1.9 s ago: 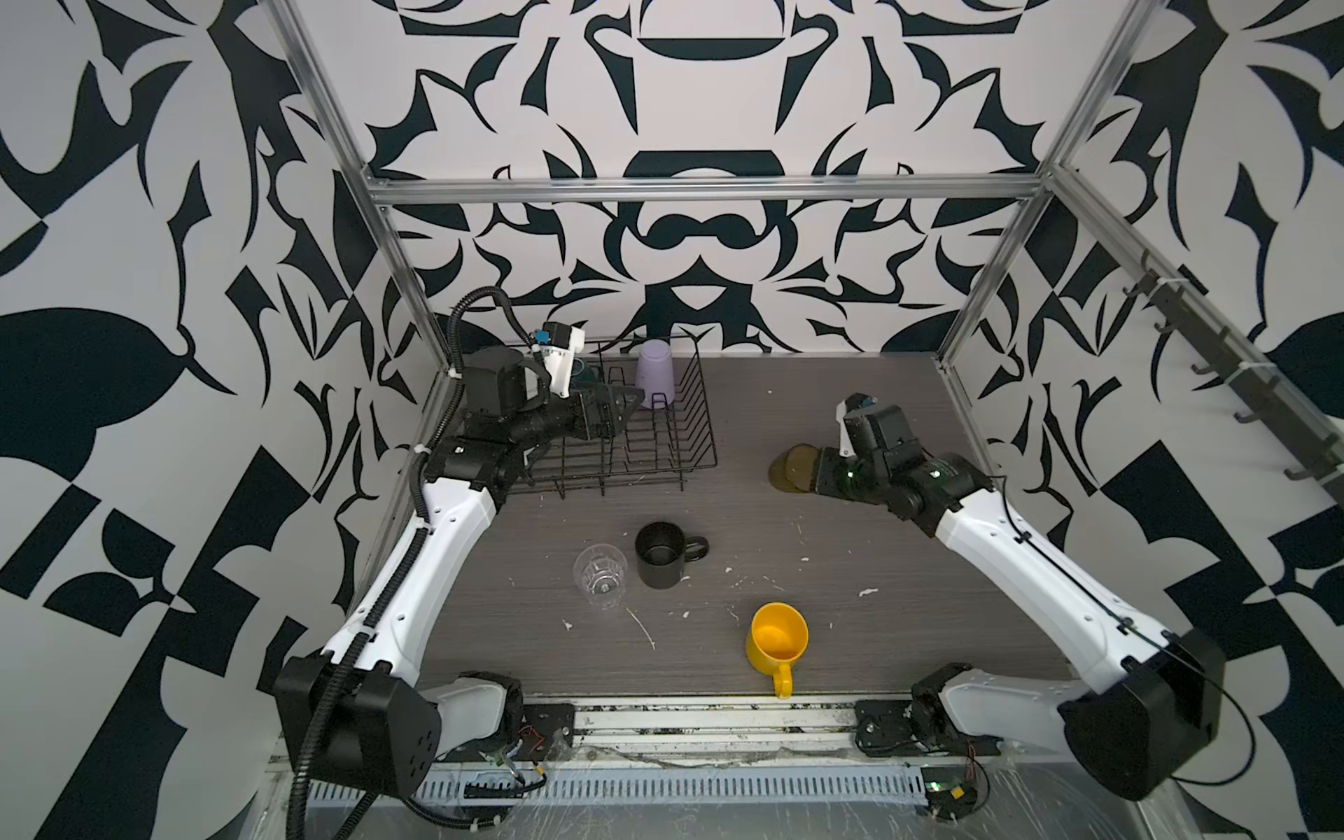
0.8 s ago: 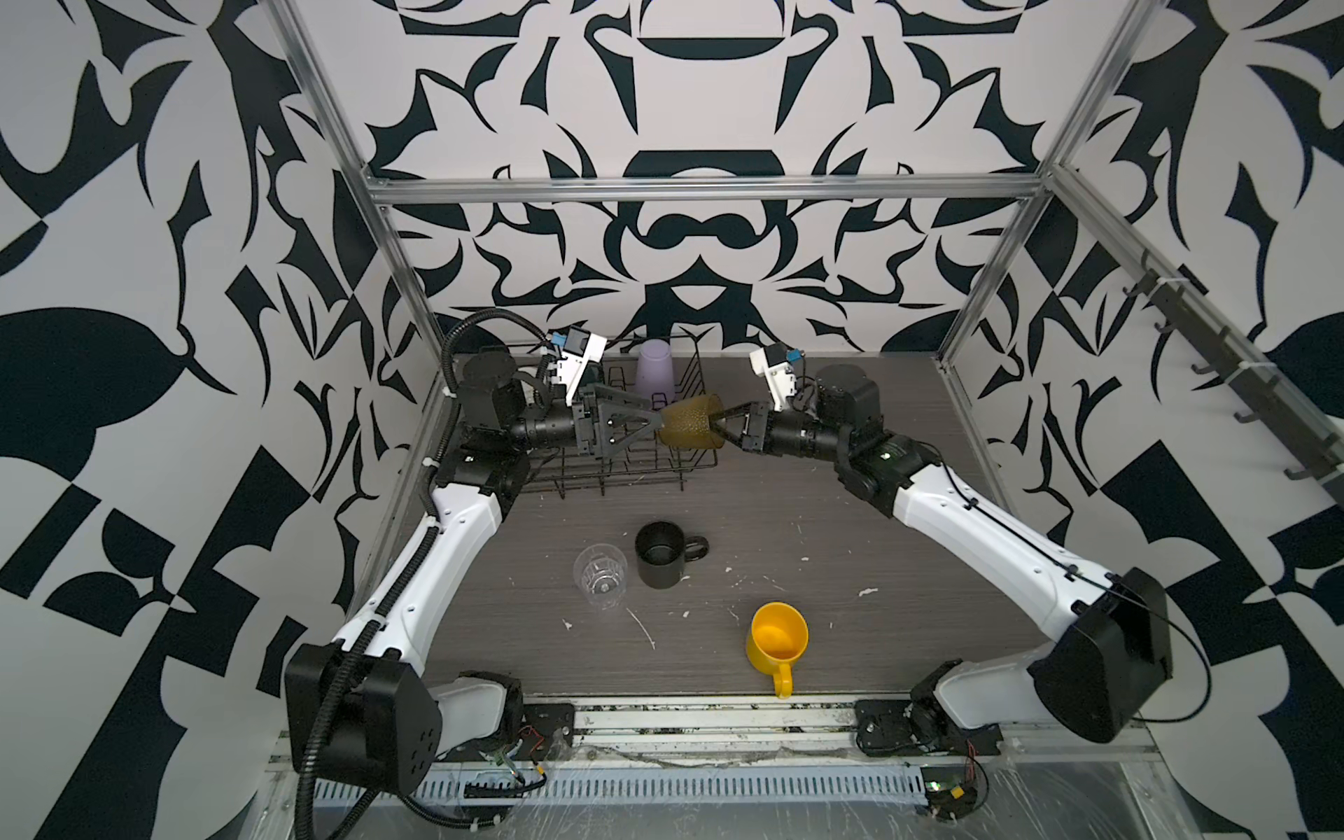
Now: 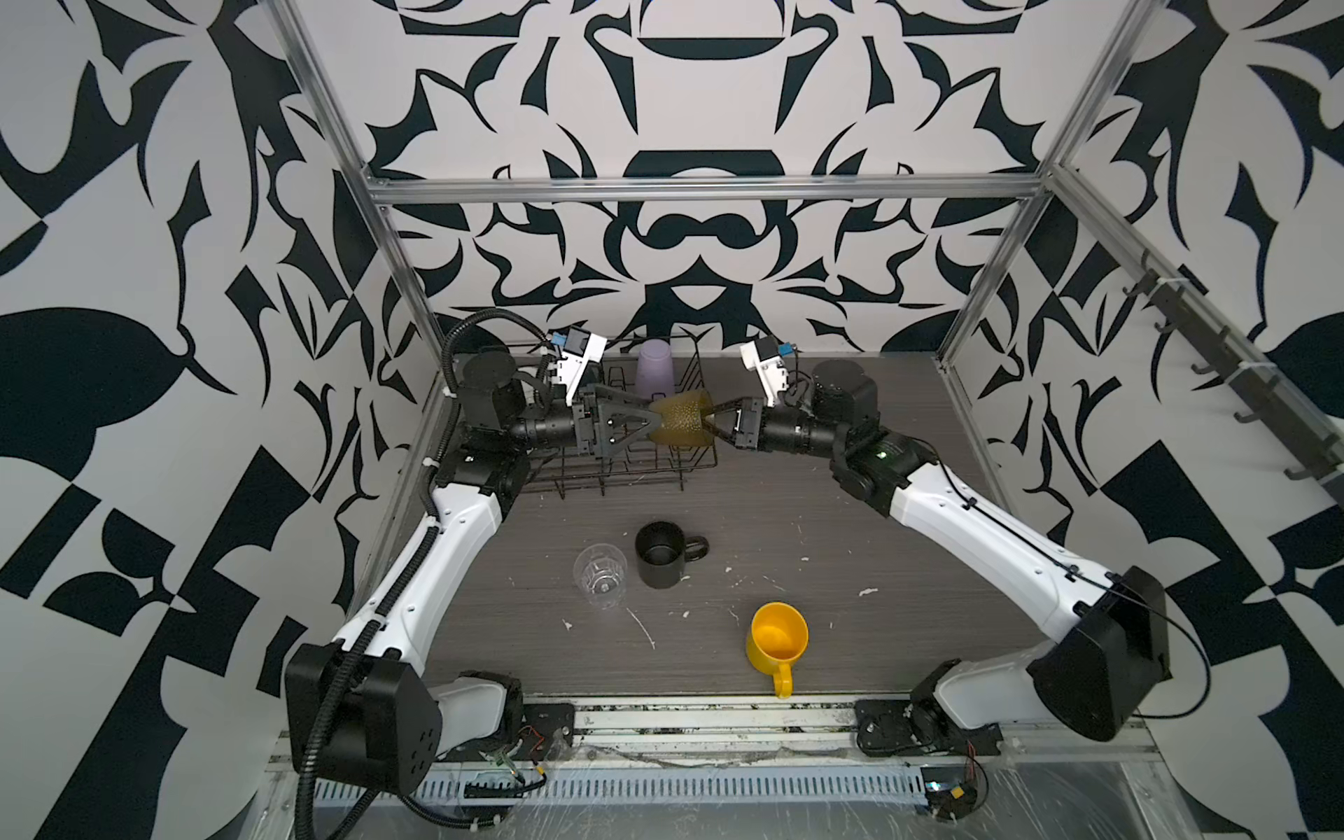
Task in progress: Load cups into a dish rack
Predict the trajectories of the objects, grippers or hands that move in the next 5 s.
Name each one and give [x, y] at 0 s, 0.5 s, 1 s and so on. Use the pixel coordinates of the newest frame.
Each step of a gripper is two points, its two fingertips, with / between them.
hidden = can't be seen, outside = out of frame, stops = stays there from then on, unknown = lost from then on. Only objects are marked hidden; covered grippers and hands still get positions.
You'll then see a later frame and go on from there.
amber textured cup: [680, 420] [672, 416] [662, 412] [655, 409] [655, 409] [654, 405] [650, 396] [643, 378] [643, 371] [654, 382] [659, 393]
left gripper: [659, 407]/[653, 435] [662, 407]/[655, 435] [662, 405]/[657, 428] [657, 407]/[653, 424] [657, 407]/[653, 423] [656, 403]/[652, 419] [653, 392]/[649, 408] [646, 370]/[644, 389] [650, 361]/[644, 381] [667, 374]/[648, 389] [675, 388]/[647, 396]
right gripper: [703, 414]/[706, 424] [695, 412]/[697, 422] [687, 409]/[687, 420] [683, 404]/[683, 423] [688, 401]/[689, 425] [704, 403]/[708, 419] [727, 411]/[734, 425] [758, 431]/[767, 450] [779, 447]/[788, 467] [781, 456]/[790, 475] [781, 461]/[790, 480]

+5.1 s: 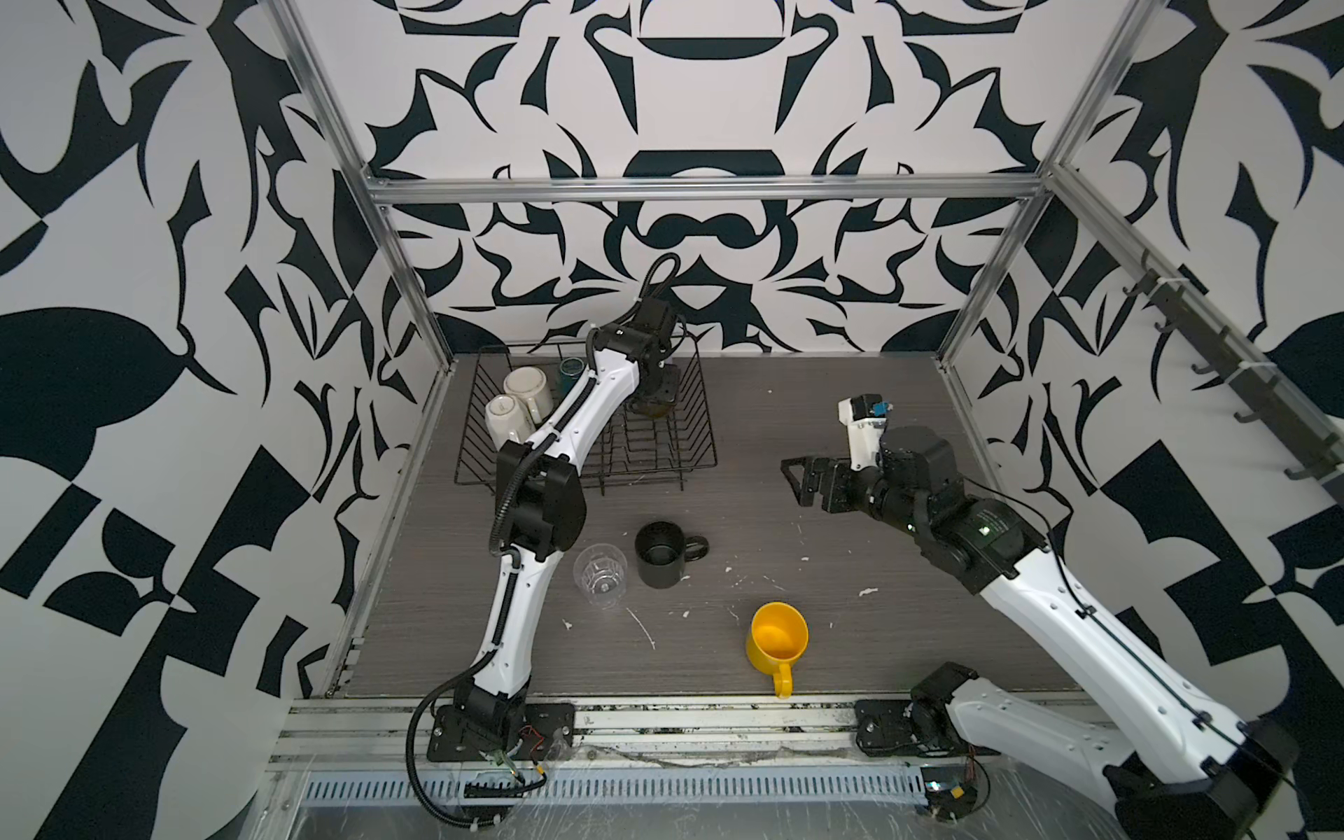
clear plastic cup: [601, 573] [601, 573] [601, 573] [601, 573] [601, 573] [601, 573] [600, 574] [598, 574] [597, 575] [592, 569] [693, 473]
left gripper: [676, 391]/[647, 397] [676, 403]/[645, 405] [681, 398]/[642, 401] [672, 381]/[643, 390] [621, 373]/[612, 392] [536, 391]/[542, 416] [523, 390]/[532, 416] [511, 388]/[523, 418] [500, 387]/[514, 419] [496, 386]/[510, 420] [512, 380]/[529, 410]
right gripper: [781, 462]/[790, 481] [779, 468]/[787, 485] [779, 468]/[787, 485] [775, 469]/[784, 487] [733, 487]/[744, 505] [643, 527]/[655, 546] [609, 540]/[624, 557] [603, 546]/[615, 560] [597, 552]/[606, 562] [594, 544]/[603, 552] [714, 462]/[720, 473]

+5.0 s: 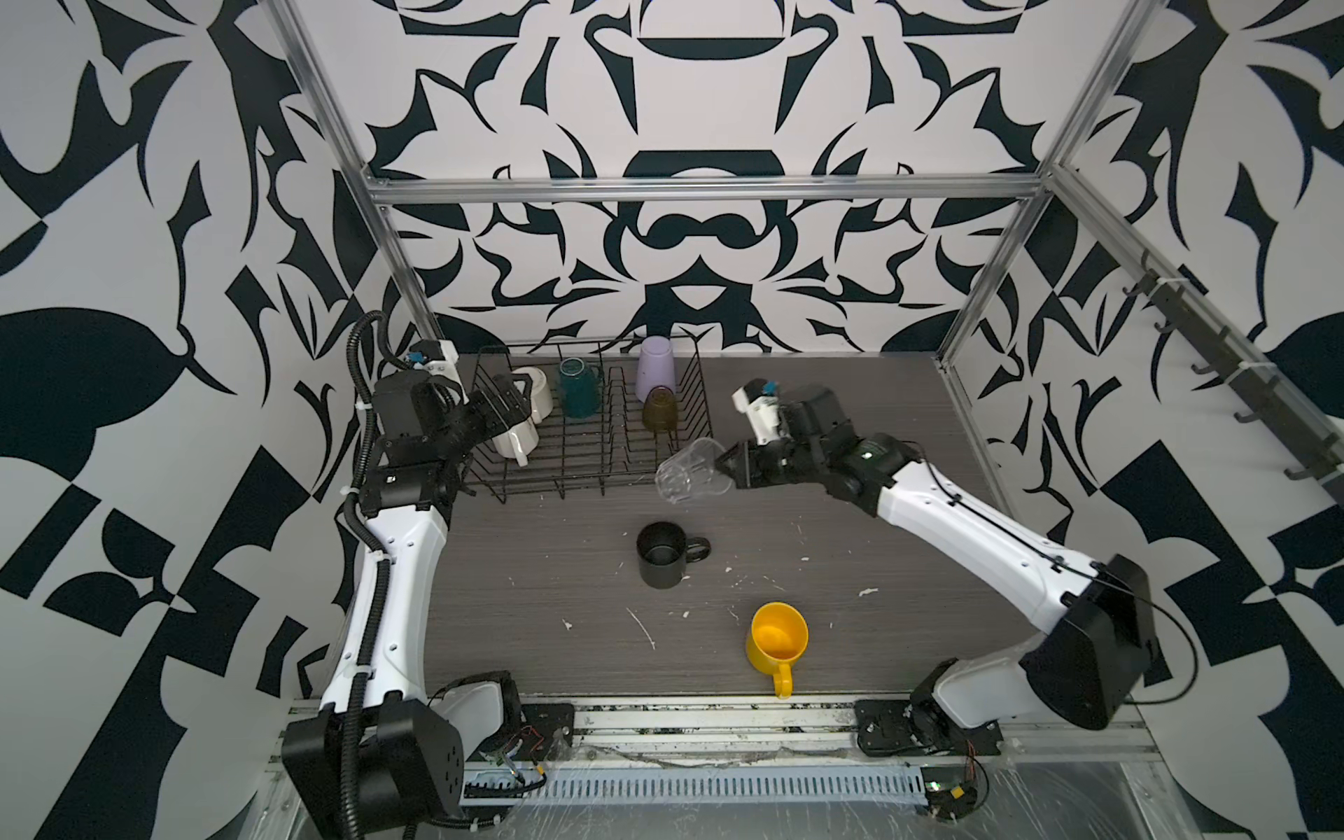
clear plastic cup: [693, 472] [735, 428] [718, 424] [710, 418] [701, 416] [693, 416] stops
left gripper: [512, 380]/[529, 409] [582, 376]/[590, 405] [678, 407]/[674, 428] [699, 412]/[695, 433] [710, 418]/[703, 441] [710, 415]/[703, 439] [710, 414]/[703, 437] [710, 414]/[703, 437] [710, 418]/[703, 439] stops
right gripper: [714, 462]/[720, 472] [758, 426]/[762, 435] [741, 422]/[743, 430] [737, 416]/[739, 426] [731, 414]/[733, 424] stops

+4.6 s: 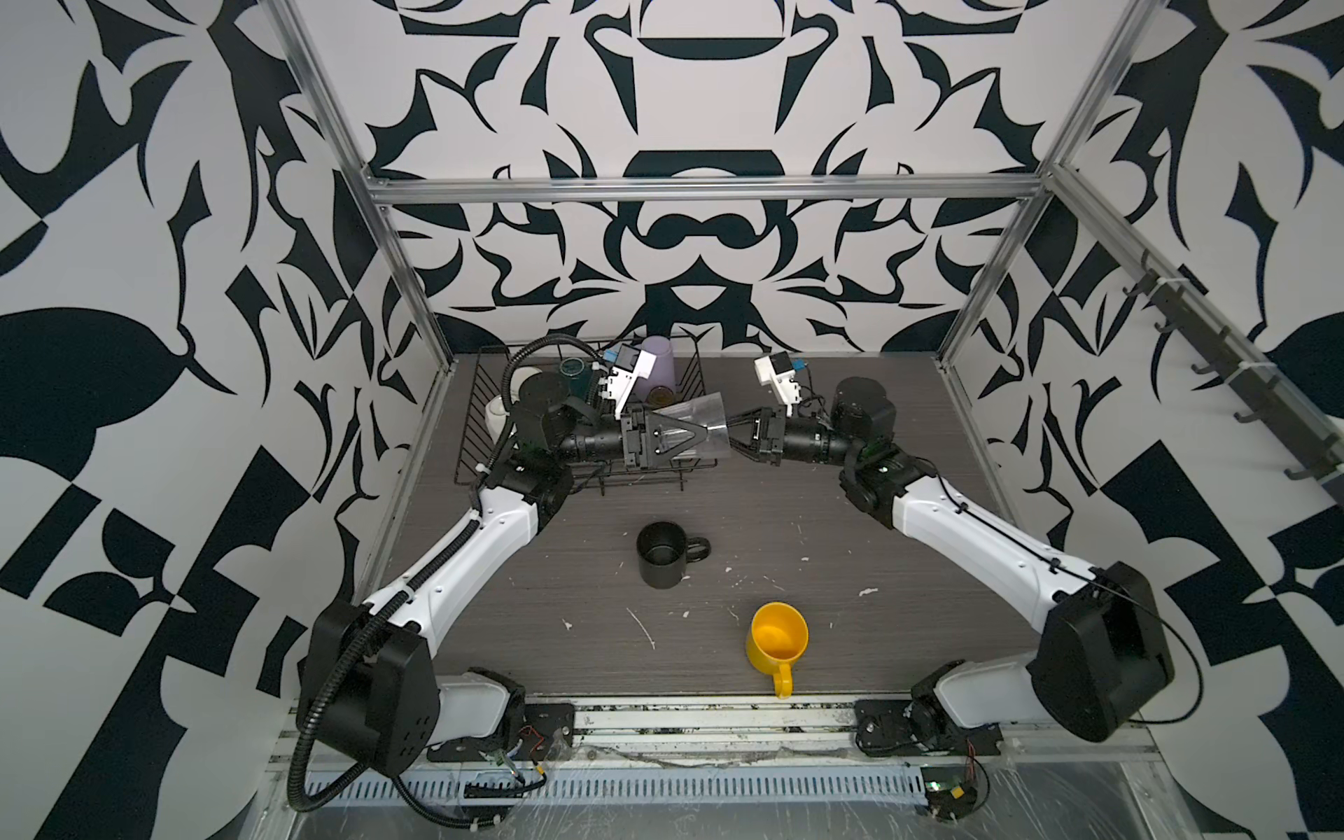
clear plastic cup: [691, 426] [694, 424] [697, 422] [697, 422] [696, 422] [696, 422] [697, 422] [693, 417] [678, 407] [663, 403] [648, 402]
left gripper: [708, 426]/[701, 443] [704, 424]/[699, 440] [700, 422]/[696, 437] [698, 422]/[693, 437] [696, 422]/[691, 437] [694, 422]/[690, 437] [692, 422]/[688, 437] [685, 417]/[683, 432] [673, 405]/[671, 420] [664, 396]/[661, 412] [656, 392]/[649, 408]
right gripper: [722, 420]/[725, 433] [725, 419]/[727, 432] [728, 418]/[730, 431] [729, 418]/[731, 430] [729, 416]/[729, 432] [729, 416]/[729, 433] [731, 414]/[732, 431] [731, 414]/[734, 428] [743, 418]/[747, 431] [768, 422]/[774, 436] [783, 426]/[790, 441]

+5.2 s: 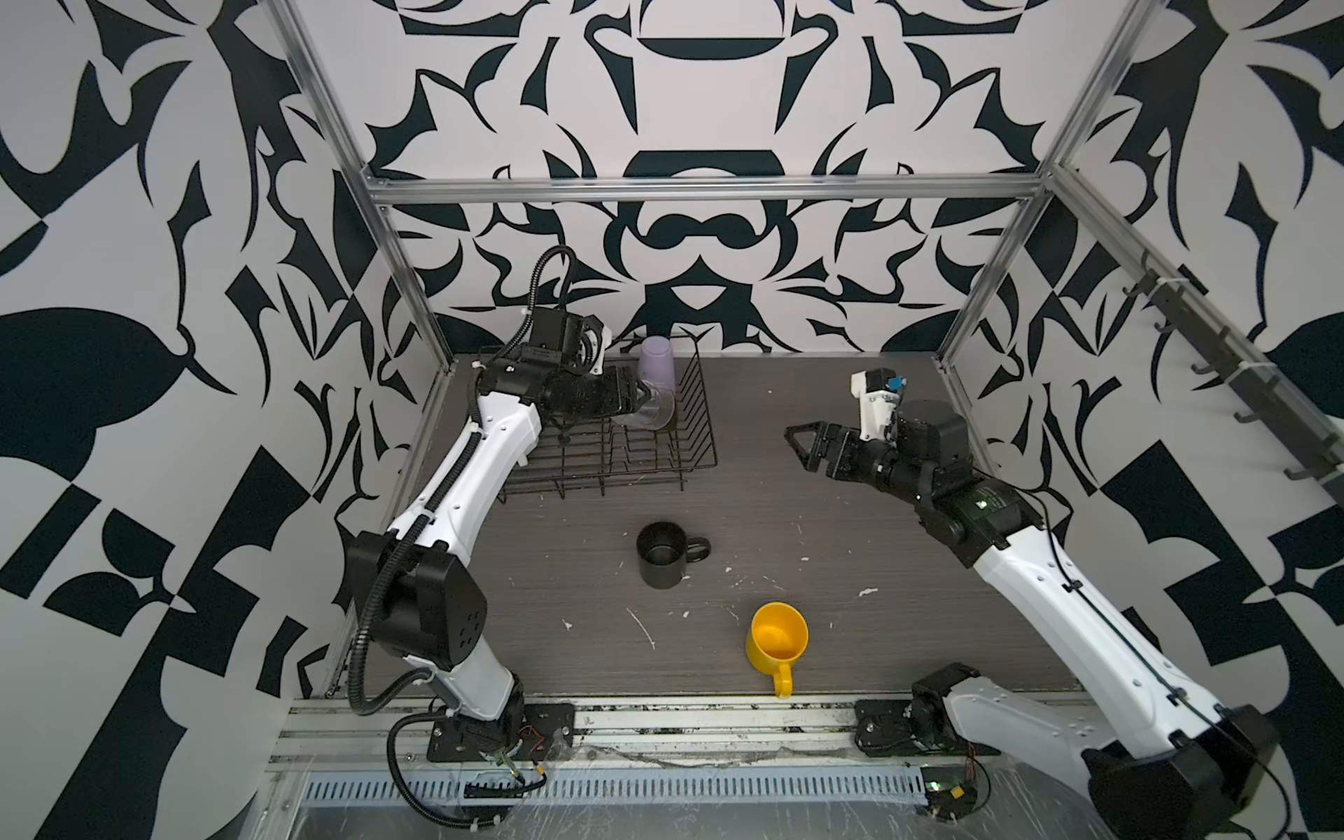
clear plastic cup: [641, 401] [644, 408] [646, 415] [648, 421] [649, 427] [649, 430] [653, 435] stops
left gripper: [651, 391]/[643, 407] [656, 397]/[642, 412] [661, 404]/[641, 417] [667, 412]/[639, 424] [673, 418]/[638, 429] [677, 420]/[638, 430] [677, 399]/[654, 414] [683, 402]/[660, 418] [689, 405]/[665, 423] [695, 407]/[670, 428] [705, 406]/[678, 425]

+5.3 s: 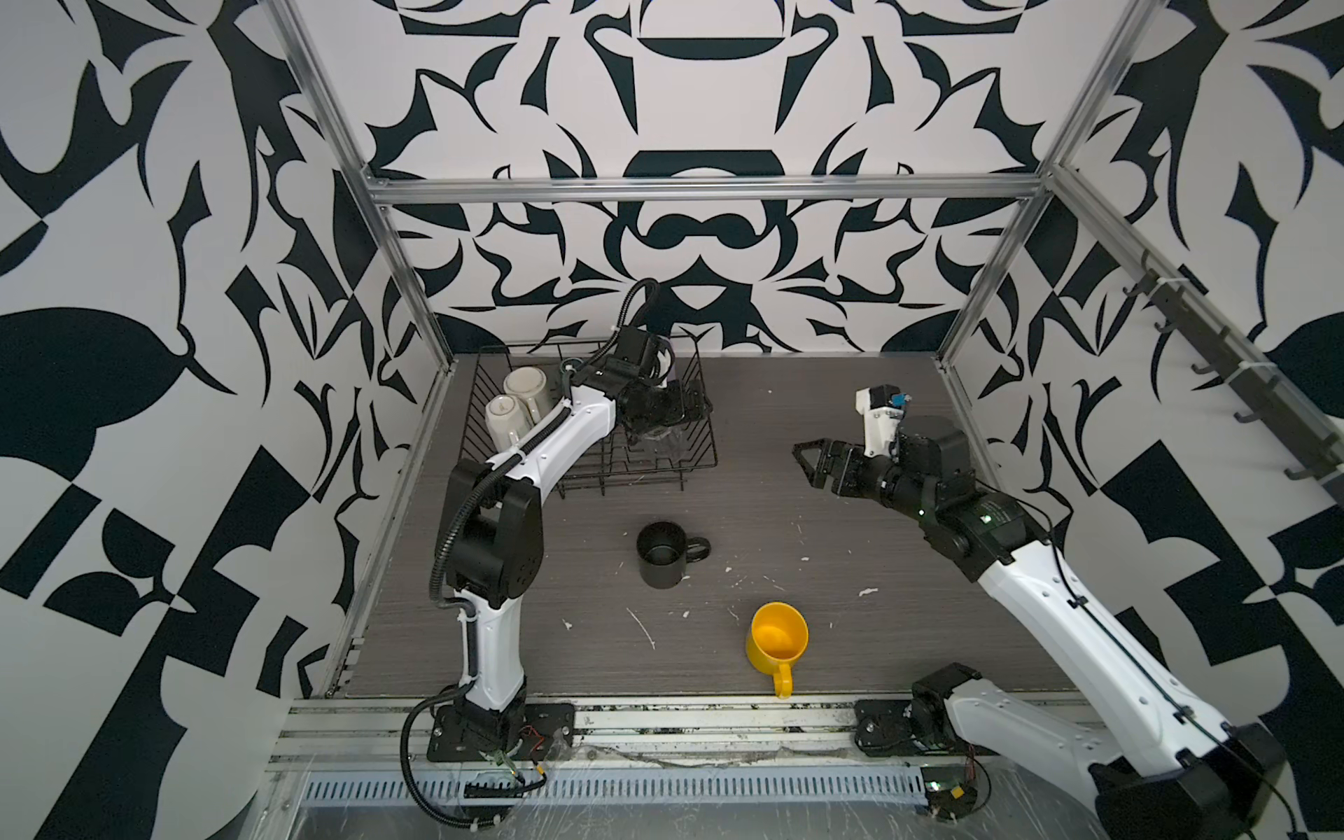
black mug: [666, 554] [666, 554] [666, 554] [666, 554] [666, 554] [664, 554] [662, 552] [682, 530] [719, 459] [717, 448] [708, 447]
left gripper: [710, 405]/[682, 424] [700, 398]/[678, 420] [664, 384]/[655, 412] [603, 393]/[601, 424] [542, 401]/[551, 433] [536, 403]/[546, 435] [532, 407]/[542, 440] [546, 413]/[559, 448] [577, 428]/[590, 460] [638, 438]/[636, 471] [669, 435]/[668, 472]
right gripper: [792, 445]/[800, 464] [792, 449]/[802, 468] [779, 465]/[791, 484] [713, 505]/[727, 529] [672, 529]/[688, 554] [668, 537]/[683, 552] [670, 539]/[679, 550] [702, 516]/[709, 527] [746, 452]/[749, 464] [746, 441]/[749, 454] [737, 441]/[739, 454]

